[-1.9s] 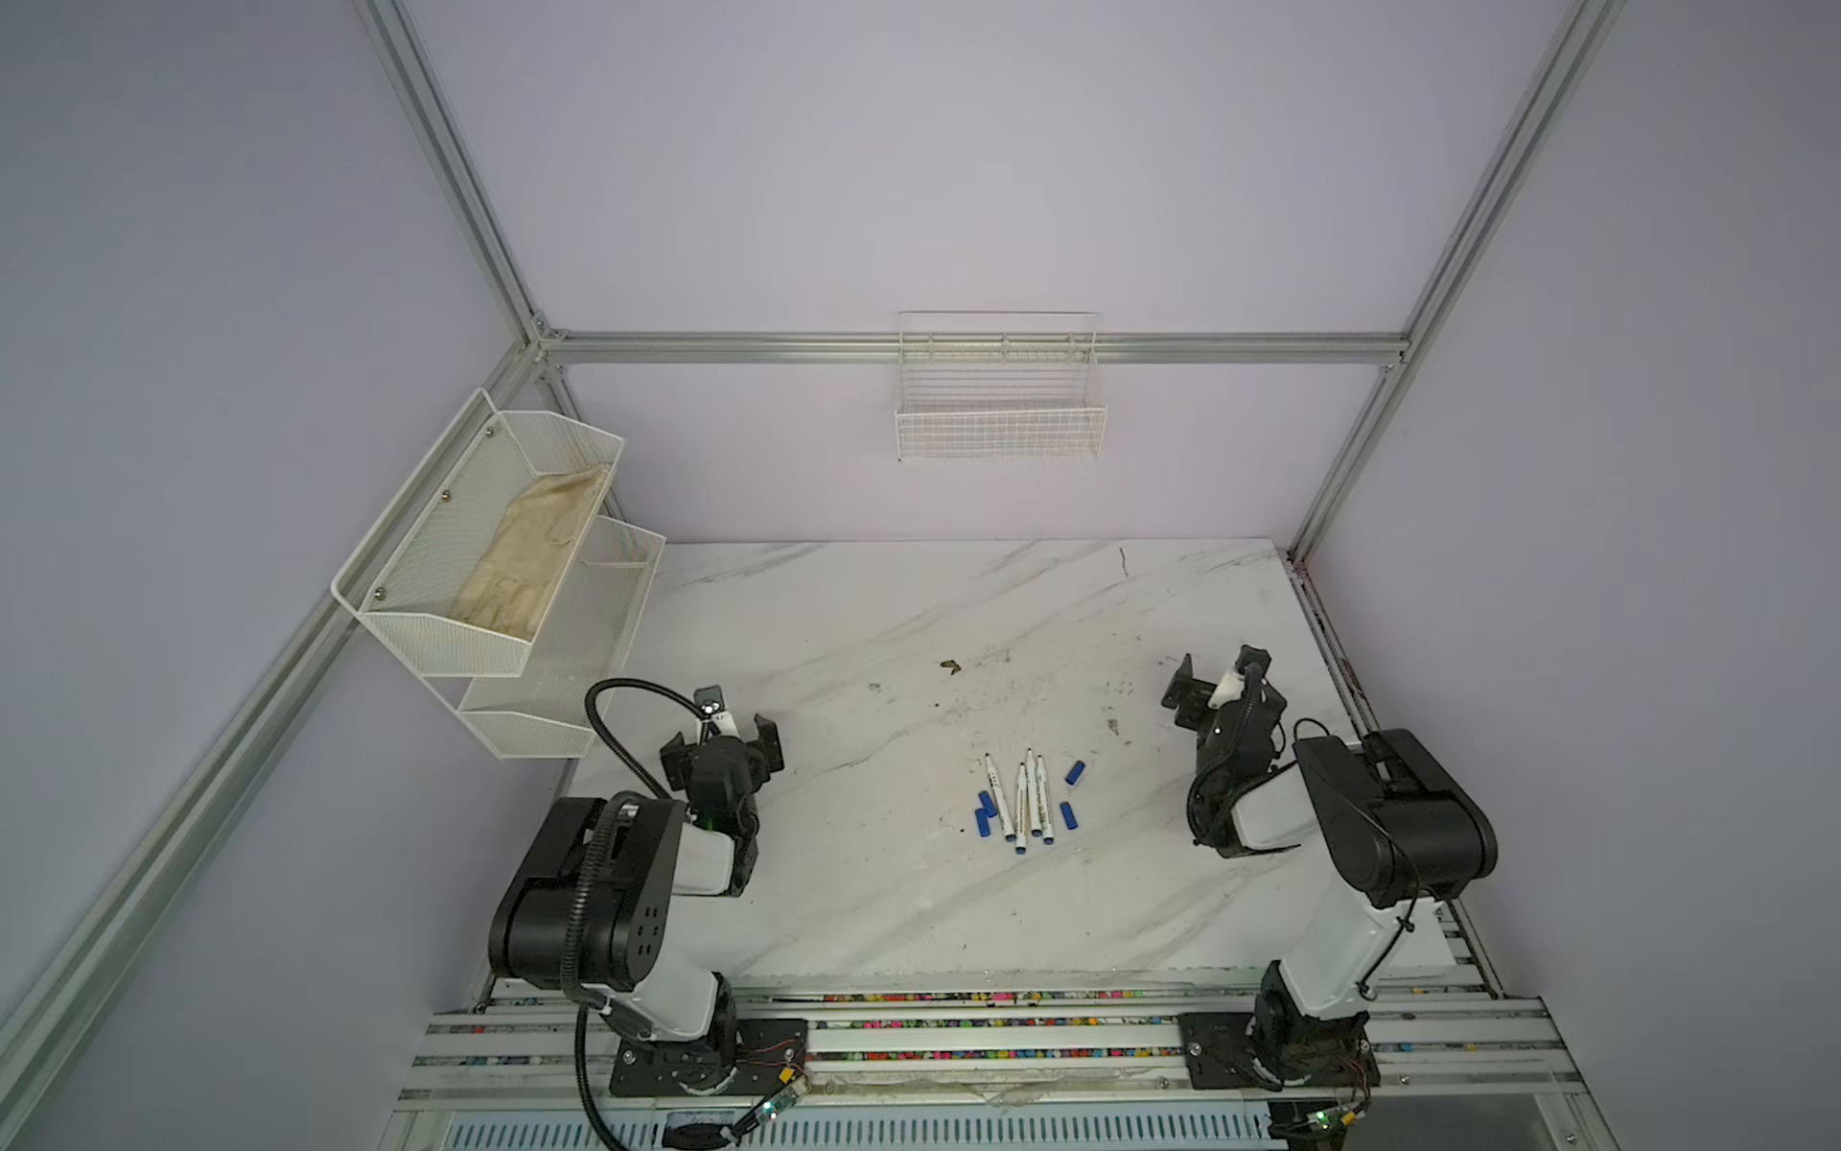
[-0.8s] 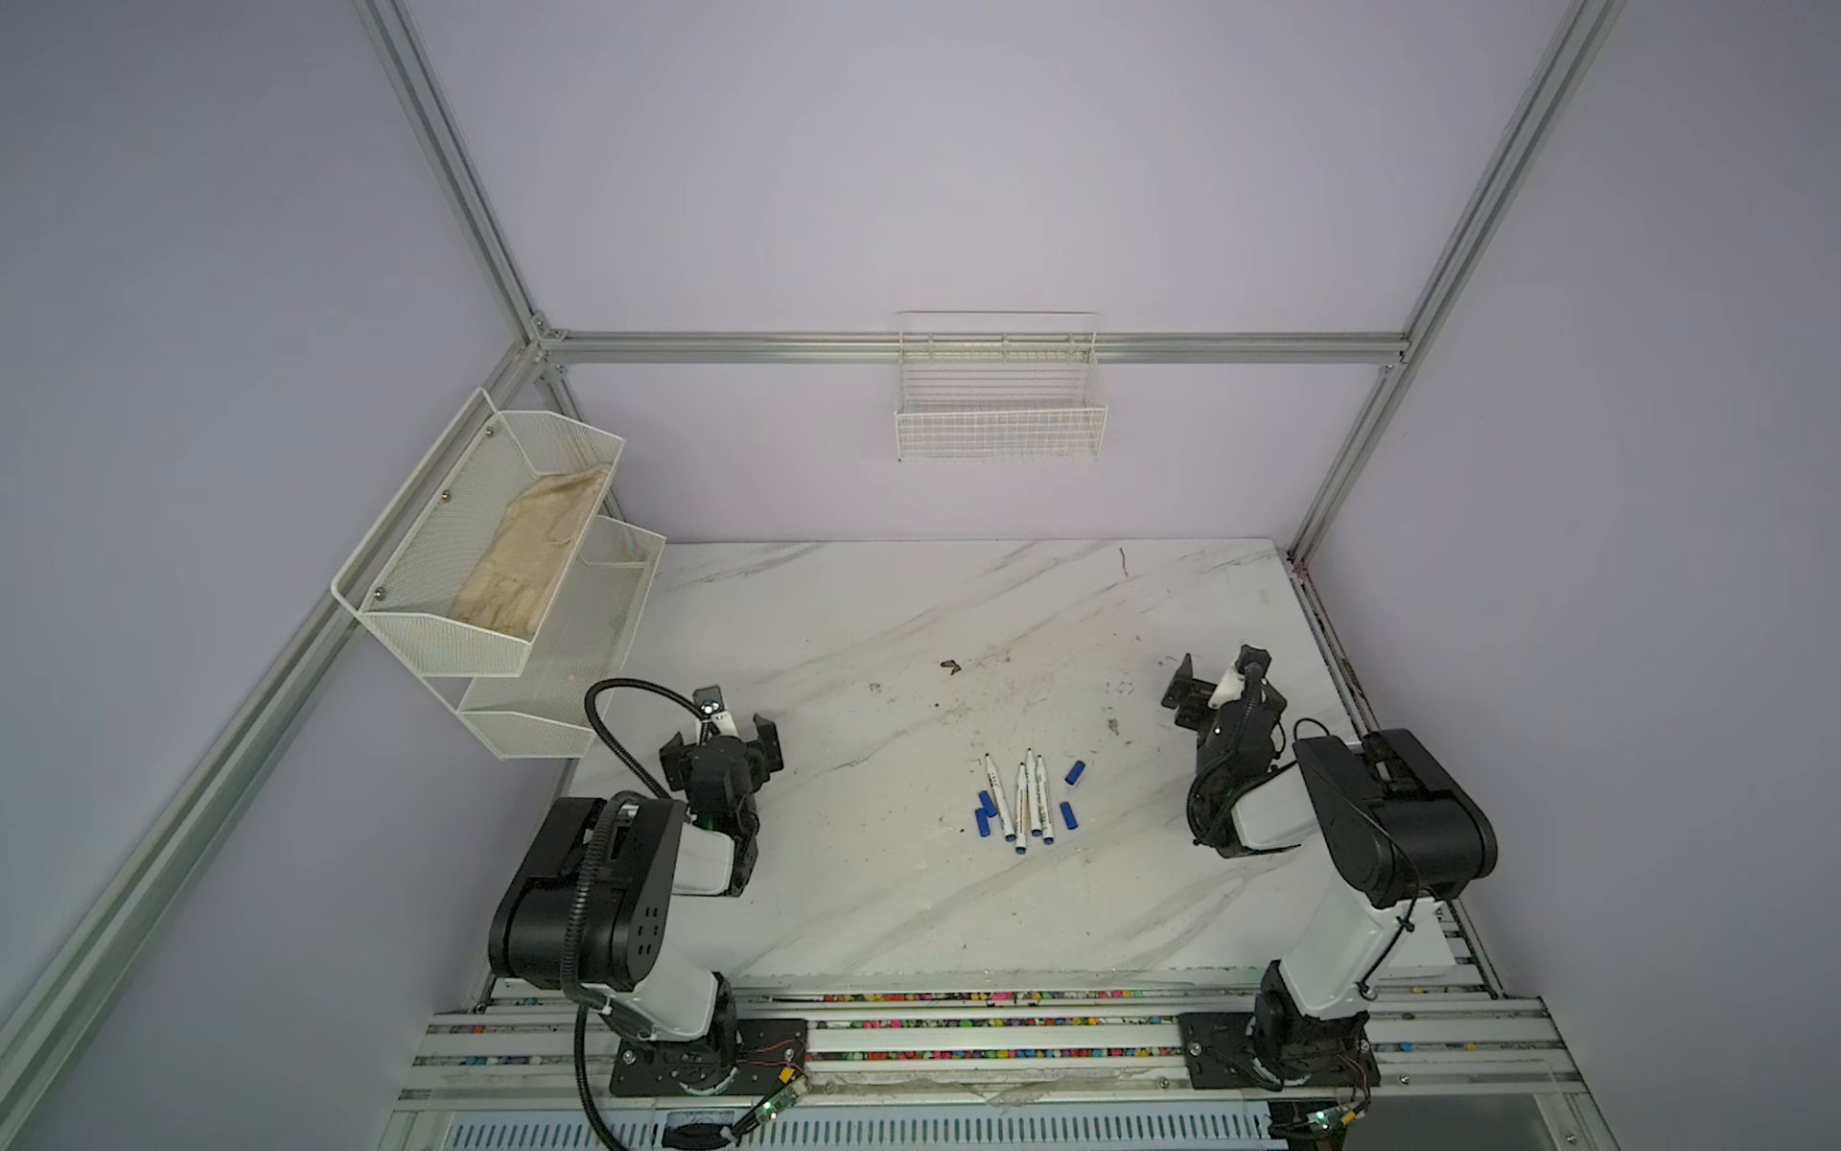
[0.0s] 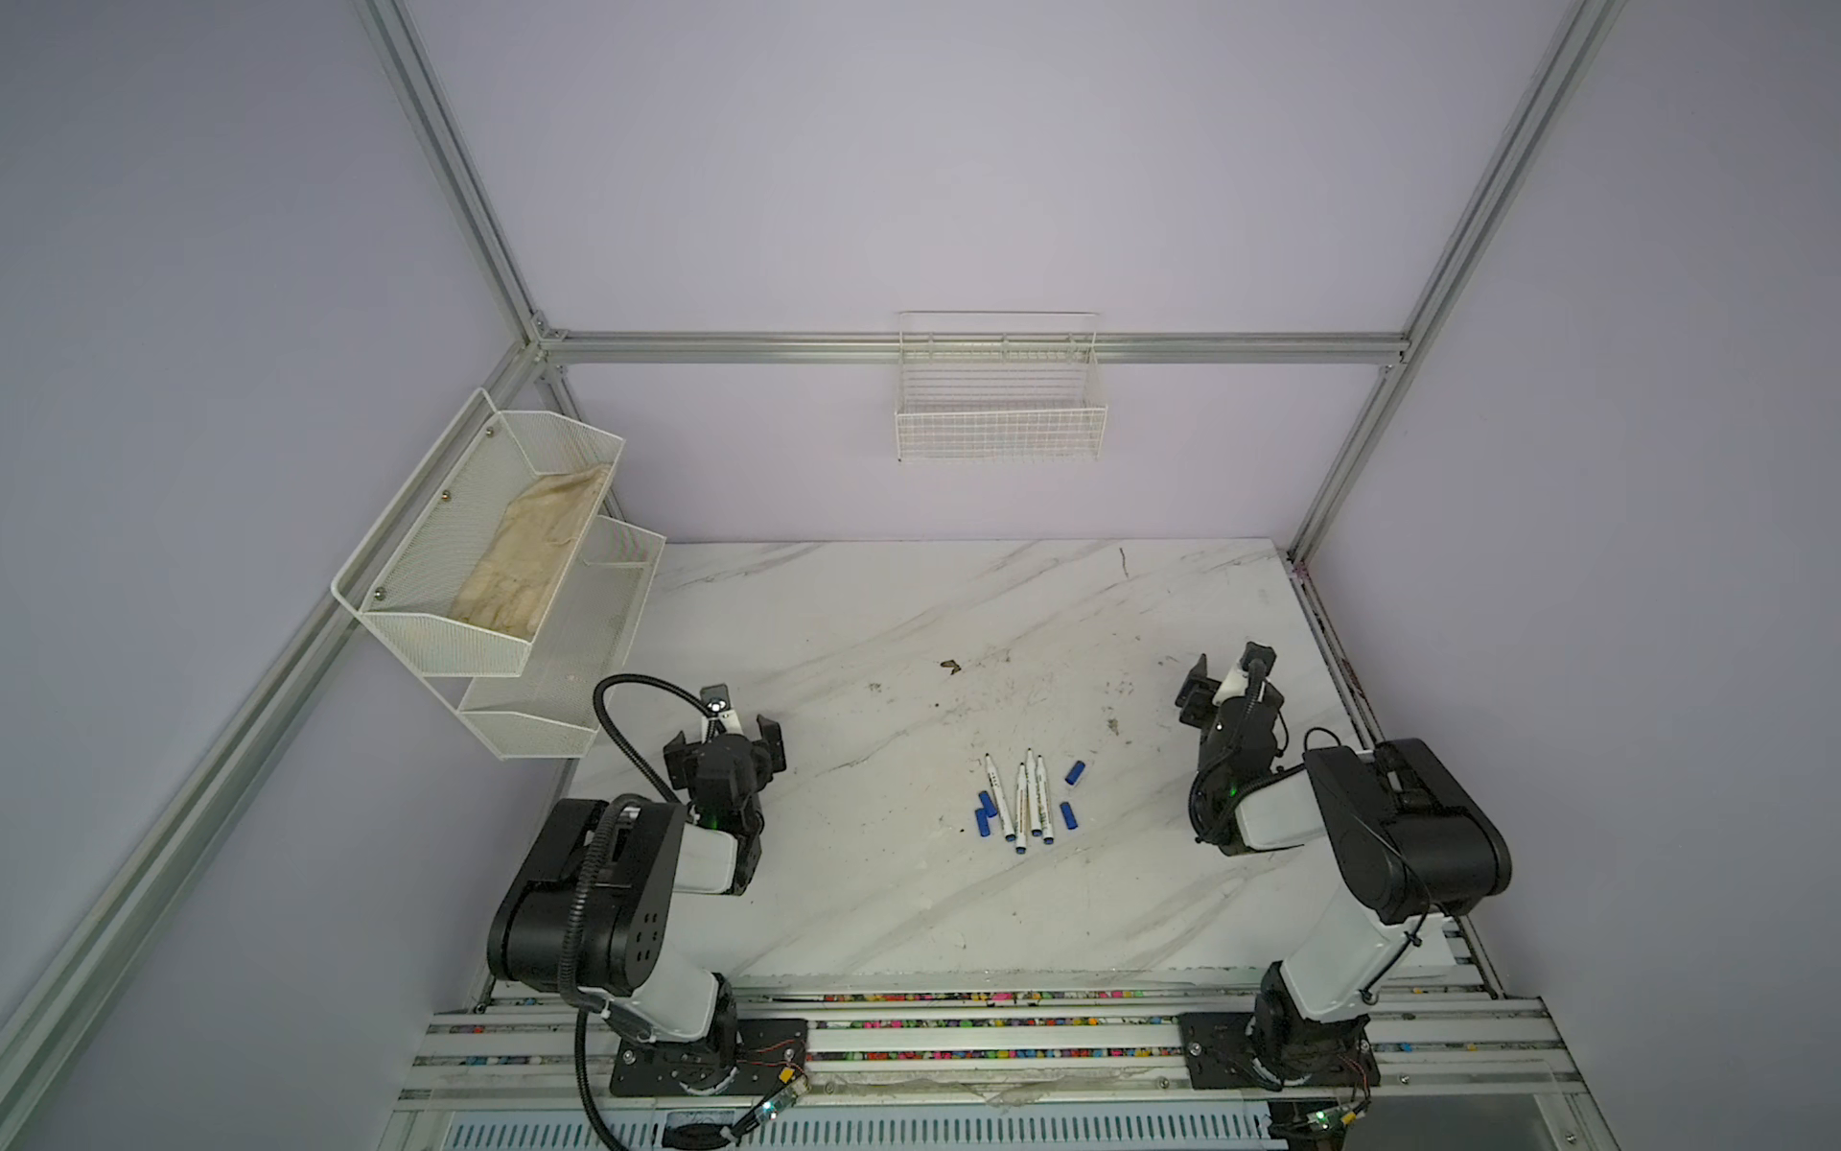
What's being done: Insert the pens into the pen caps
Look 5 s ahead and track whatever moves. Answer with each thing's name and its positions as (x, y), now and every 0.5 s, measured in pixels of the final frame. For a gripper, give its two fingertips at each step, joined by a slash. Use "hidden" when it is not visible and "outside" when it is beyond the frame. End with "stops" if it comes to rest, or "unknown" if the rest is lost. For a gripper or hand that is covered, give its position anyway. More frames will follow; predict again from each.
blue pen cap: (987, 803) (987, 803) (987, 803) (987, 803) (987, 803) (987, 803) (987, 803) (987, 803) (986, 803) (977, 803) (945, 803)
blue pen cap: (981, 823) (981, 823) (981, 823) (981, 823) (981, 823) (981, 823) (981, 823) (981, 823) (981, 823) (973, 825) (940, 836)
robot's left gripper: (688, 733)/(757, 720) (734, 678)/(807, 668) (849, 719)/(918, 724) (915, 728)/(982, 745) (953, 738)/(1007, 761) (978, 746)/(1015, 764) (978, 764)/(1007, 779) (988, 770)/(1009, 782) (995, 777)/(1014, 787) (1006, 773)/(1016, 779) (1023, 758)/(1028, 760)
robot's right gripper: (1202, 657)/(1254, 672) (1180, 628)/(1222, 646) (1151, 630)/(1194, 646) (1135, 633)/(1179, 646) stops

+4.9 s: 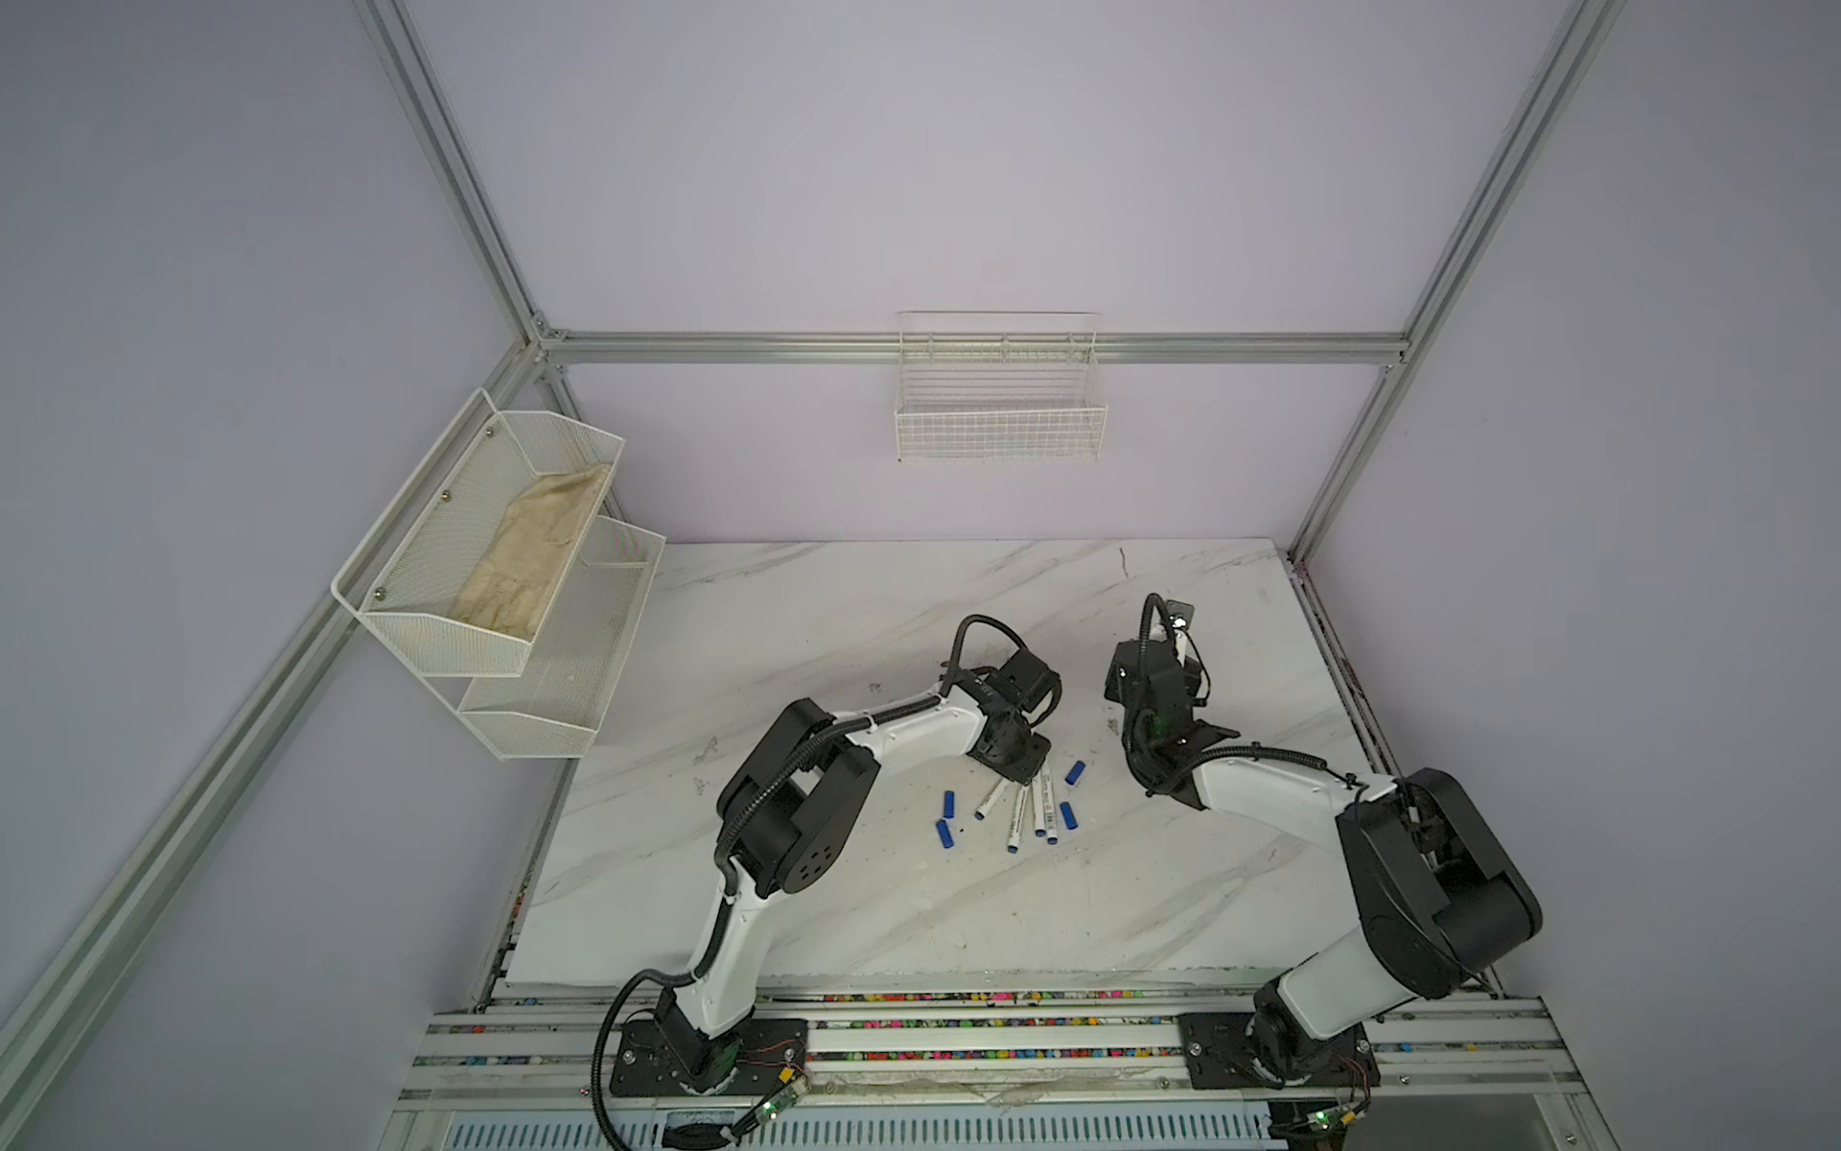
blue pen cap: (949, 803) (926, 801) (903, 800) (906, 800) hidden hidden hidden hidden hidden hidden hidden
blue pen cap: (944, 834) (925, 842) stops
robot's left gripper: (1019, 763)/(1024, 766) (1000, 733)/(1029, 748) (924, 733)/(969, 748) (831, 791)/(882, 787) (782, 807)/(839, 790) (783, 811)/(839, 795) (787, 811)/(842, 795) (791, 809)/(845, 796) (806, 798)/(861, 789) (912, 765)/(963, 780) (987, 760)/(1020, 779)
robot's right gripper: (1134, 642)/(1177, 654) (1134, 642)/(1177, 654) (1081, 647)/(1125, 649) (908, 740)/(940, 712) (890, 812)/(914, 775) (891, 806)/(919, 772) (905, 792)/(928, 769) (926, 782)/(944, 767) (935, 765)/(941, 761) (1023, 647)/(1030, 646) (1049, 640)/(1057, 640)

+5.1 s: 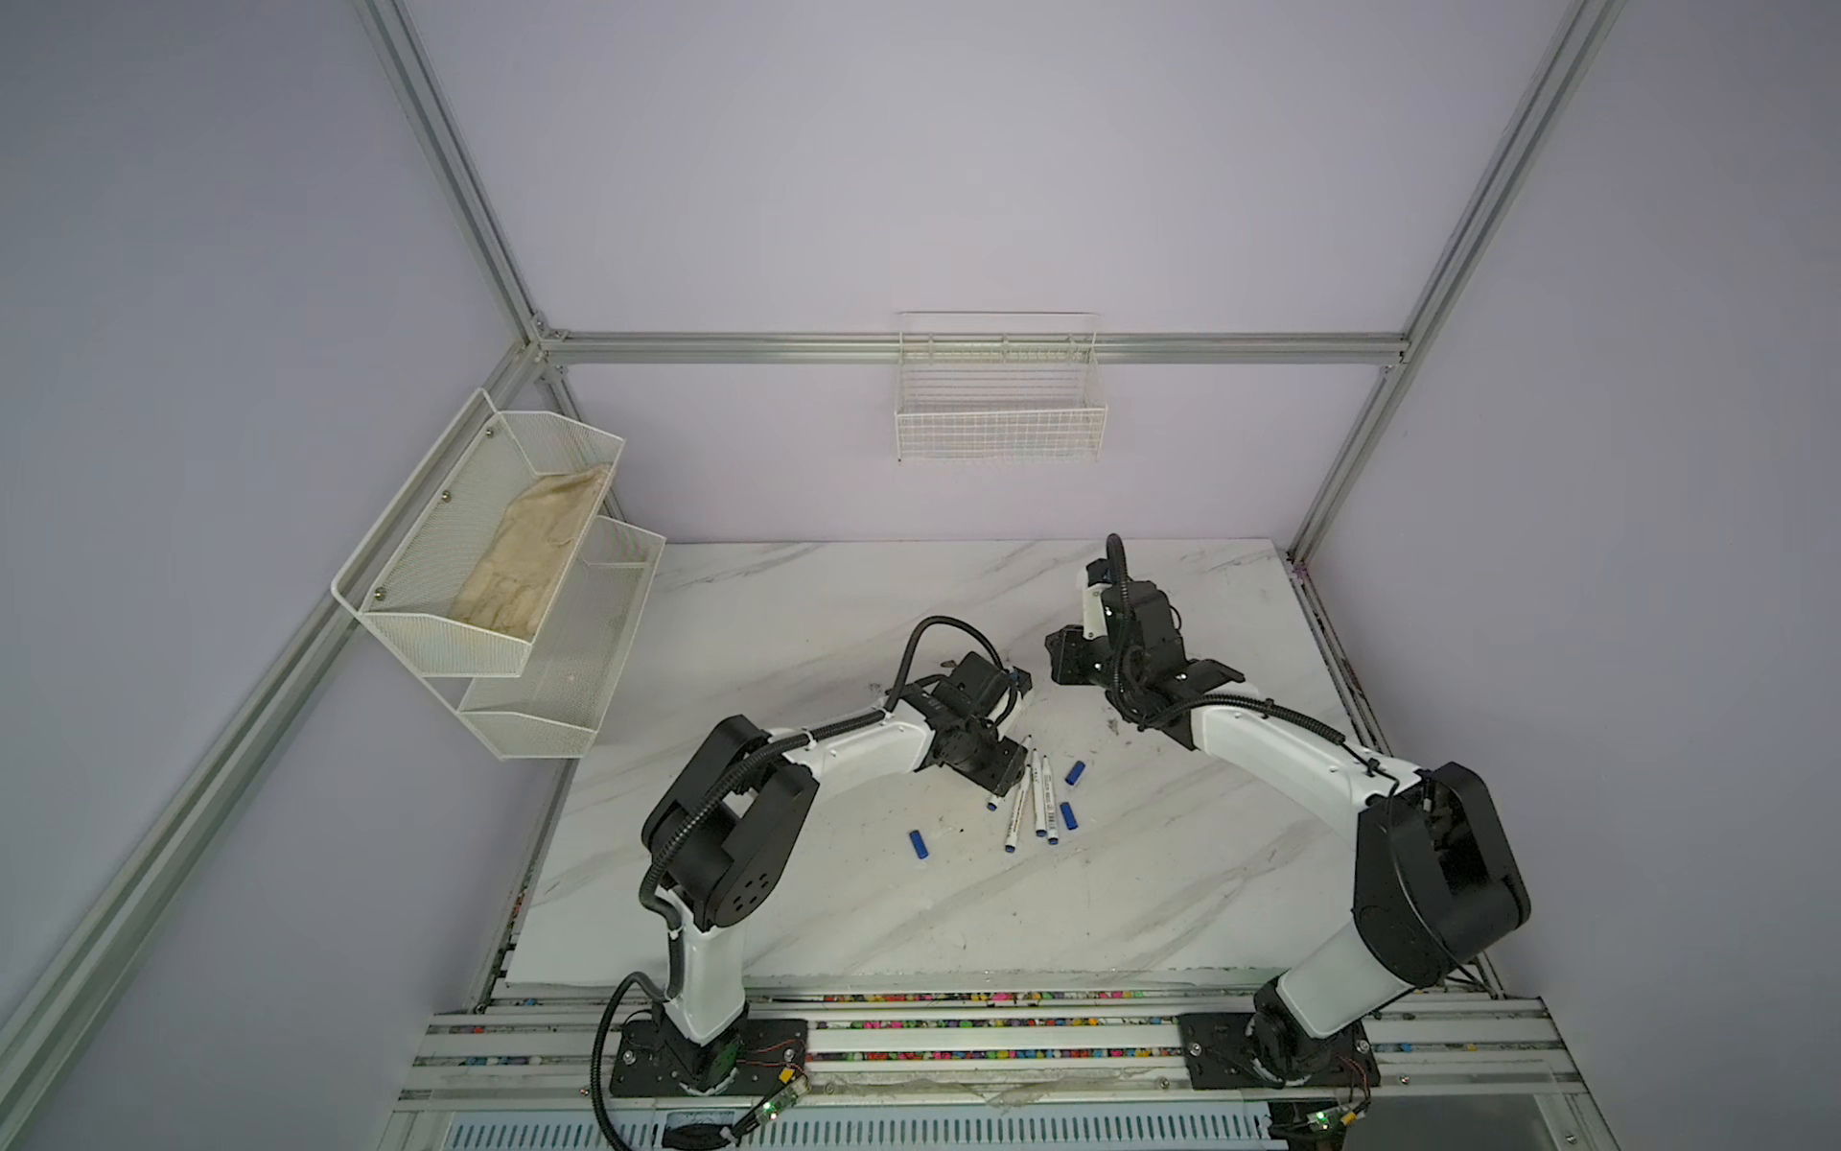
white marker pen: (1007, 771) hidden hidden (995, 740) (1004, 696) (1027, 685) stops
robot's left gripper: (991, 759)/(1021, 777) (987, 775)/(1008, 789) (986, 779)/(993, 784) (981, 765)/(985, 767) (997, 724)/(1001, 726) (1017, 716)/(1021, 718) stops
robot's right gripper: (1049, 640)/(1056, 640) (1051, 640)/(1059, 641) (1057, 639)/(1064, 640) (1063, 633)/(1070, 634) (1051, 603)/(1057, 603) (1042, 600)/(1047, 601) (1039, 606)/(1044, 607) stops

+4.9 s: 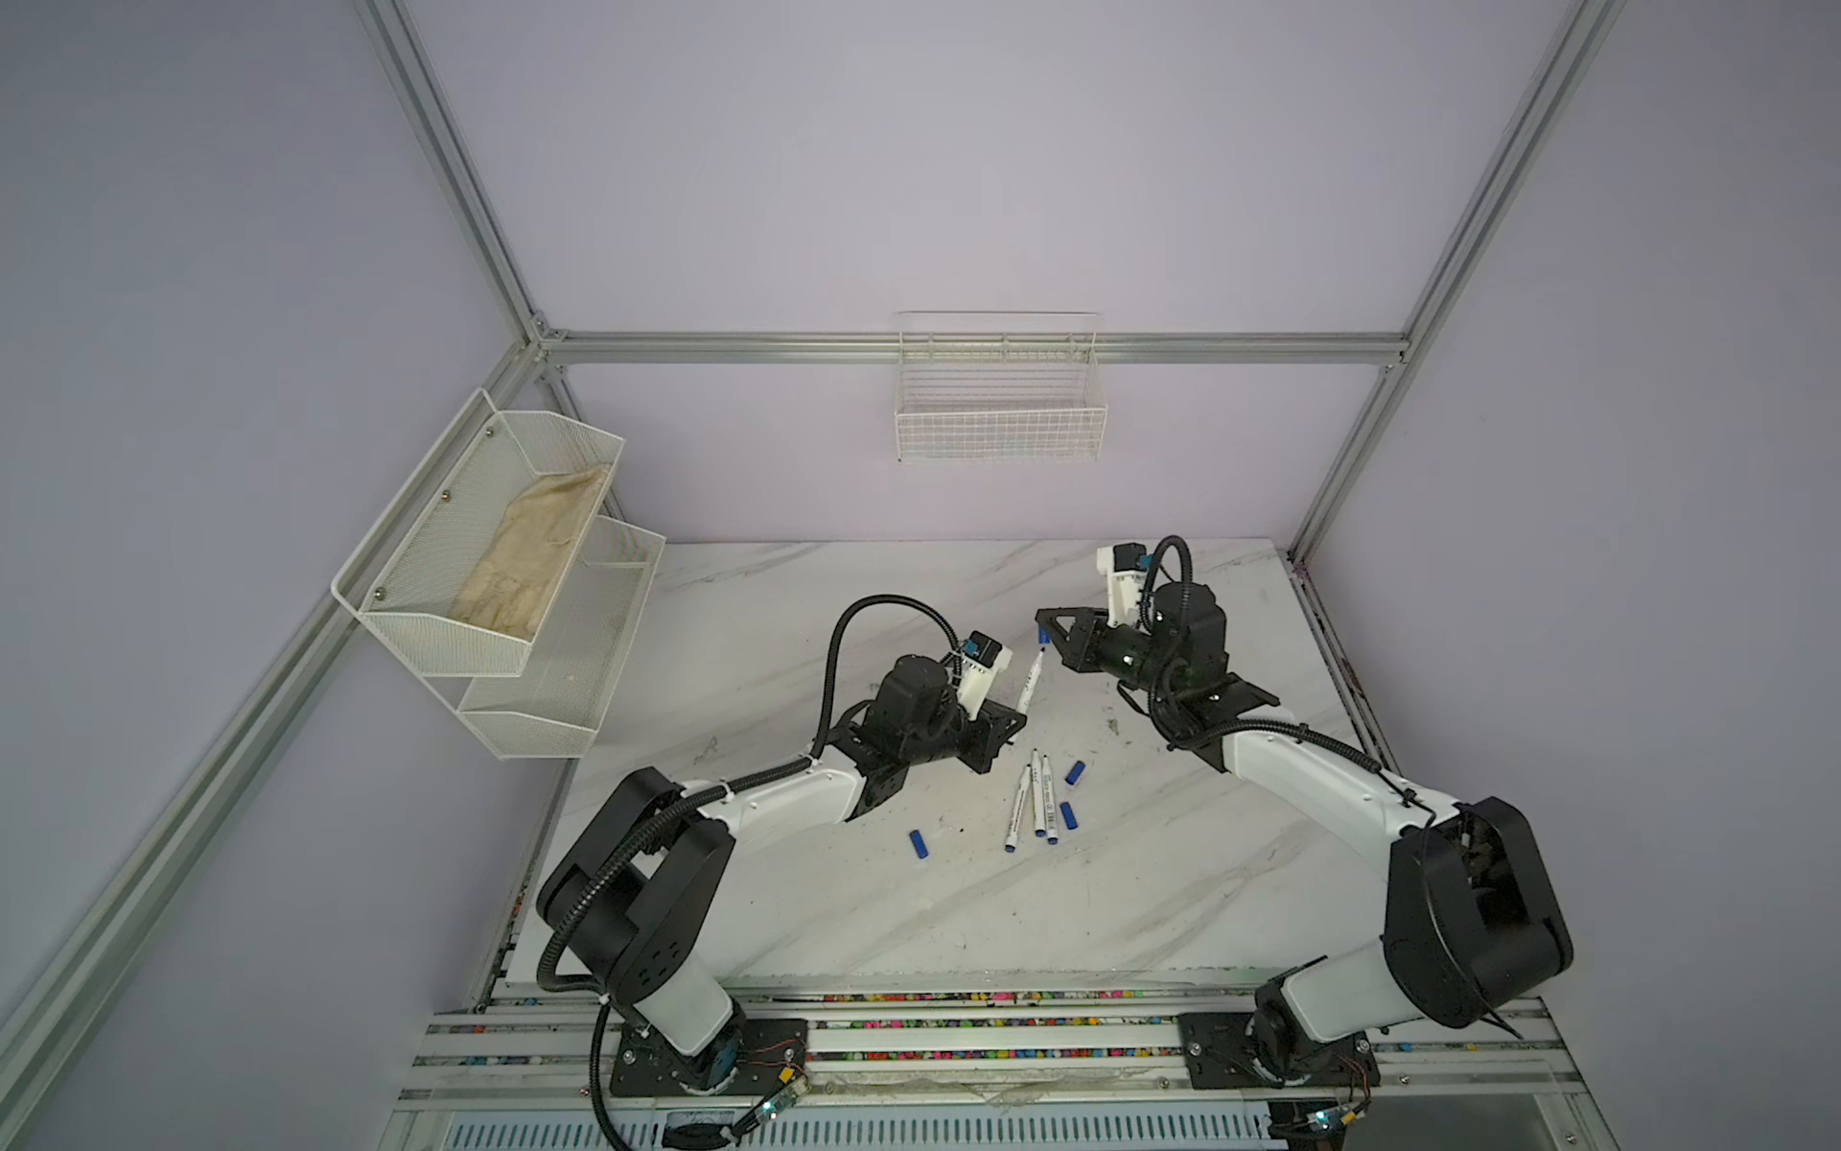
white marker pen: (1030, 685) (1030, 685) (1030, 685) (1030, 685) (1027, 679) (1033, 670) (1019, 655) (1006, 639) stops
blue pen cap: (1041, 633) (1041, 639) (1040, 640) (1039, 642) (1036, 642) (1041, 633) (1027, 617) (1013, 602) stops
robot's left gripper: (1020, 718)/(1023, 721) (1020, 718)/(1023, 721) (1020, 719)/(1024, 721) (1019, 719)/(1022, 721) (1019, 712)/(1022, 714) (1027, 699)/(1030, 702) (1019, 683)/(1023, 685) (1005, 660)/(1009, 662) stops
robot's right gripper: (1039, 615)/(1044, 615) (1034, 620)/(1040, 620) (1034, 622)/(1039, 623) (1033, 623)/(1038, 623) (1031, 624)/(1036, 624) (1038, 617)/(1043, 617) (1038, 616)/(1057, 613) (1037, 619)/(1055, 615) (1006, 631)/(1022, 623) (1001, 628)/(1011, 623) (998, 626)/(1004, 623)

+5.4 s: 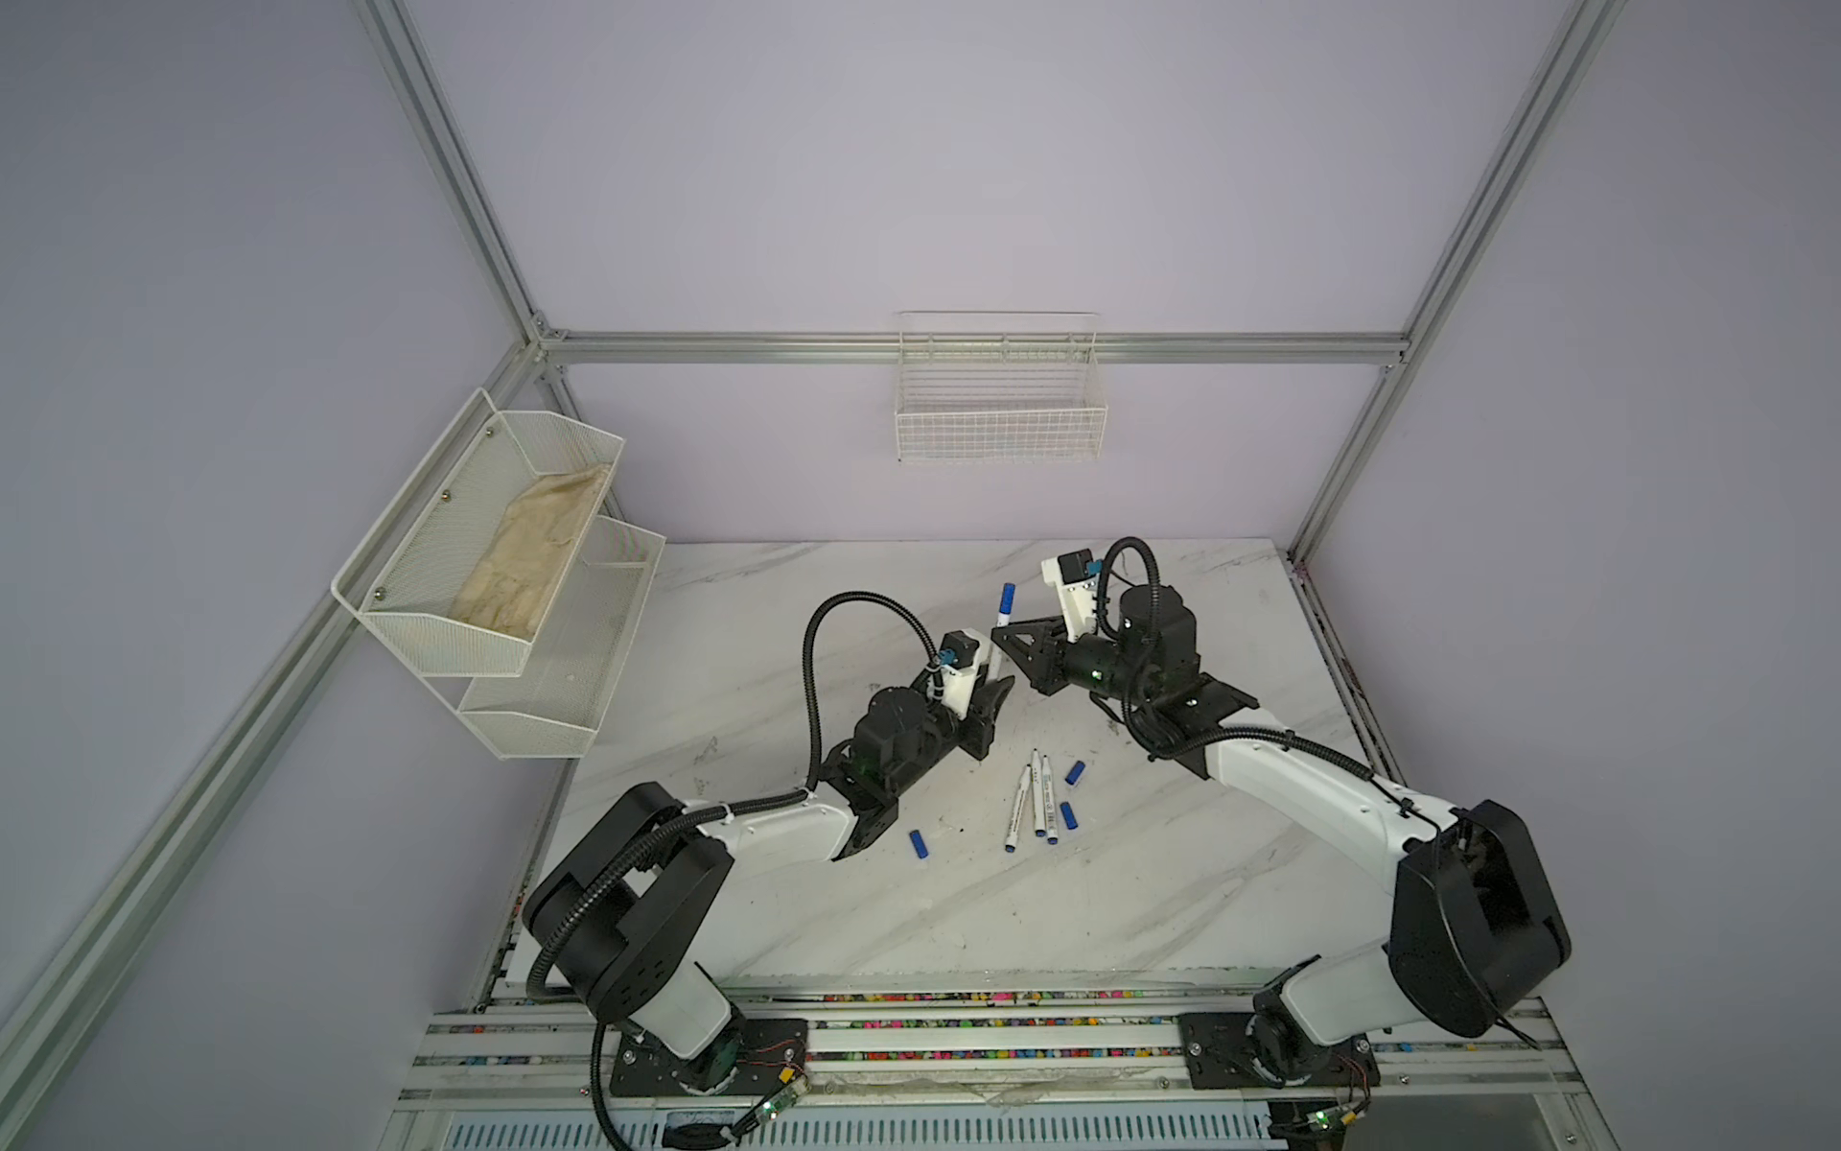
robot's right gripper: (993, 634)/(999, 631) (992, 638)/(998, 634) (991, 639)/(997, 636) (992, 639)/(998, 635) (1000, 611)/(1025, 598) (984, 599)/(1006, 590) (985, 605)/(991, 602) (985, 609)/(990, 607) (973, 614)/(979, 611) (956, 614)/(964, 610) (955, 617)/(963, 613)

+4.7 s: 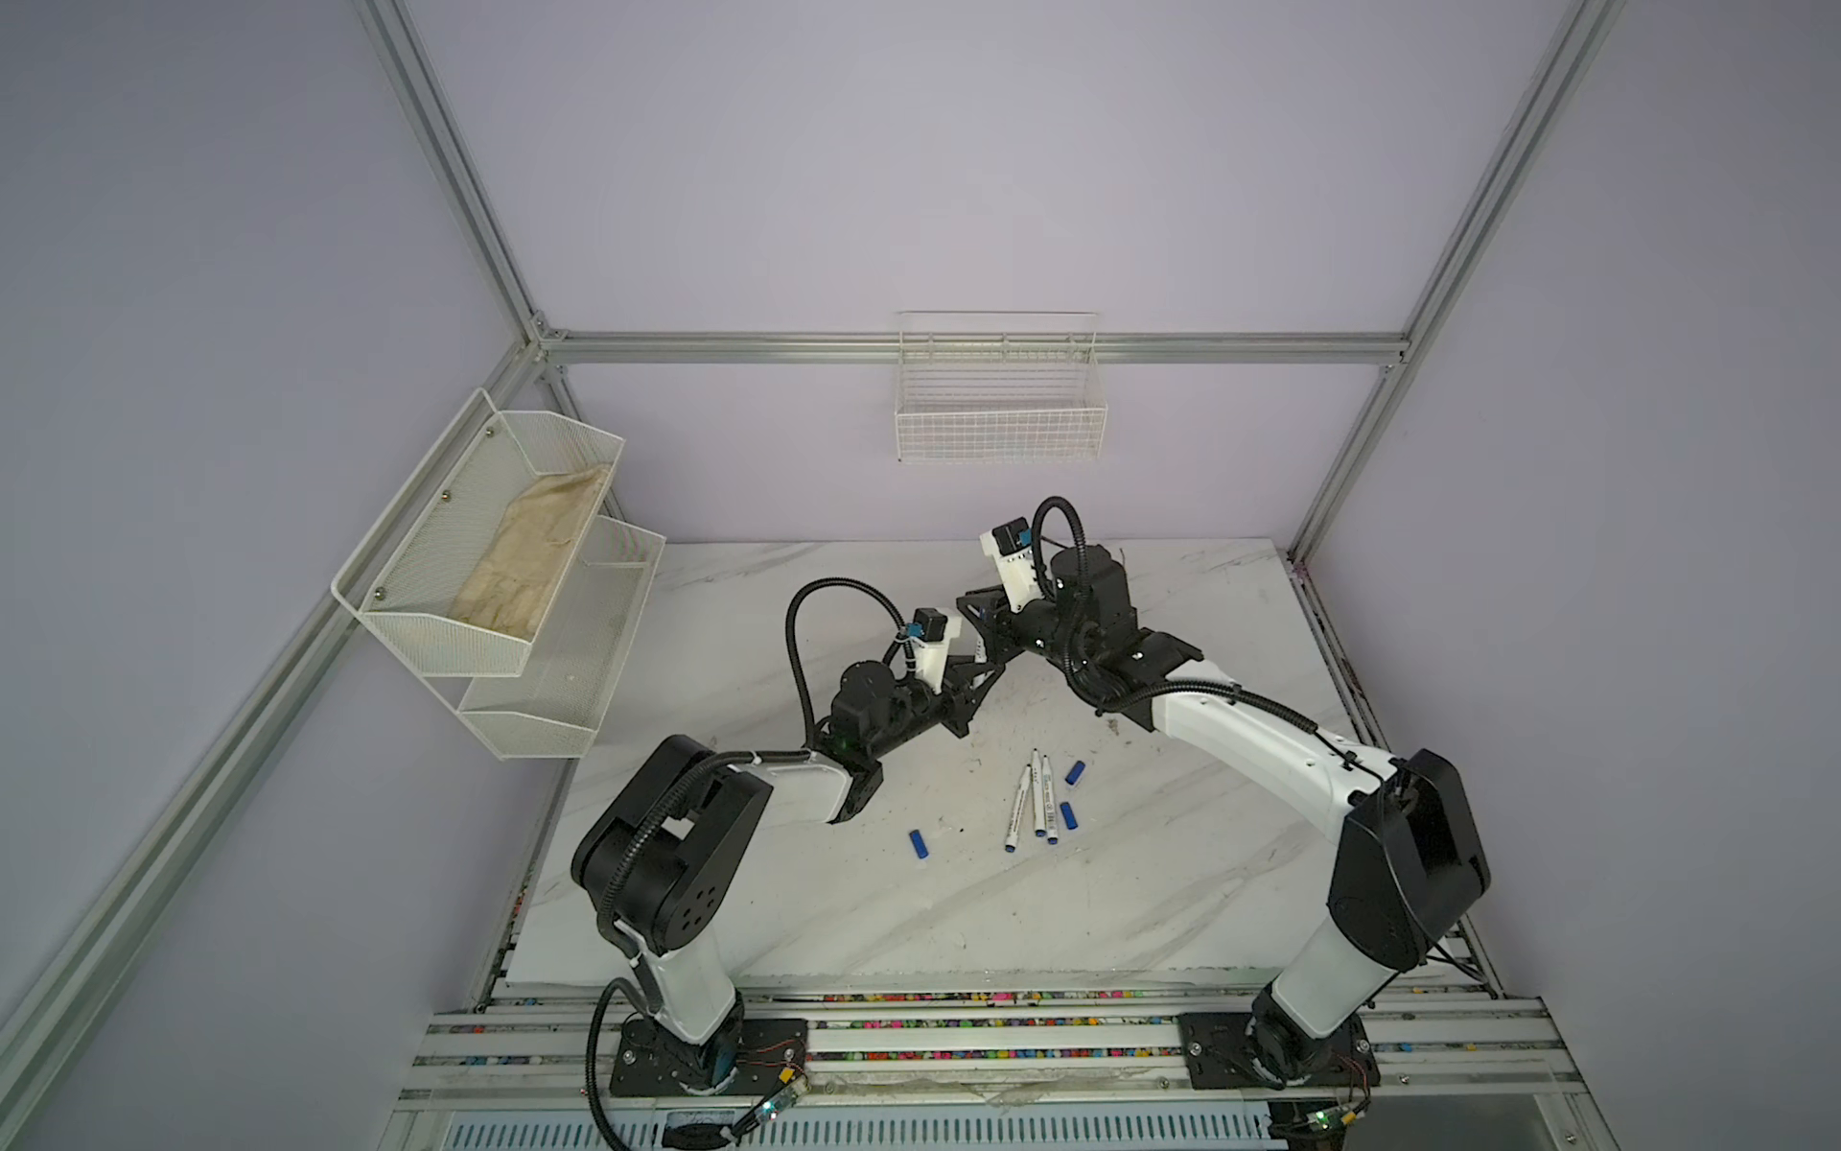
robot's left gripper: (990, 653)/(995, 657) (984, 661)/(989, 664) (998, 686)/(1003, 690) (994, 697)/(999, 699) (1001, 653)/(1006, 657) (988, 649)/(993, 654) (967, 653)/(973, 657) (983, 667)/(988, 670) (989, 665)/(993, 668) (993, 666)/(998, 669) (1004, 676)/(1009, 679)
robot's right gripper: (958, 617)/(965, 613) (957, 621)/(964, 617) (979, 647)/(987, 643) (970, 656)/(979, 653) (964, 621)/(971, 616) (962, 616)/(967, 611) (946, 629)/(952, 625) (950, 635)/(956, 630) (967, 656)/(976, 651) (970, 654)/(984, 648) (970, 635)/(984, 628)

